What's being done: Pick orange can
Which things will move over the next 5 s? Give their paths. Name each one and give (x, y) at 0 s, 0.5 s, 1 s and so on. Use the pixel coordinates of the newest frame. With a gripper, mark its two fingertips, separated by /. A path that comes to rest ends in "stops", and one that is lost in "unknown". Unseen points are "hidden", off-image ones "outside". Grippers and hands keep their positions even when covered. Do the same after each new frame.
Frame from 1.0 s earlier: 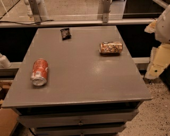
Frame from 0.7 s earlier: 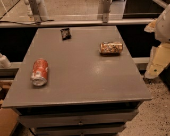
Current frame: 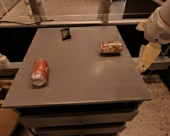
orange can: (111, 48) (111, 48) (111, 48) (111, 48) (111, 48) (111, 48) (111, 48) (110, 49) (108, 49) (106, 47) (104, 42)
robot gripper: (138, 70)/(137, 28) (132, 64)/(132, 26) (126, 58)/(126, 24) (121, 58)/(121, 26) (116, 57)/(117, 28) (112, 59)/(114, 33) (109, 60)/(111, 37) (108, 58)/(108, 44) (107, 56)/(108, 45) (105, 54)/(106, 42) (102, 49)/(104, 38)

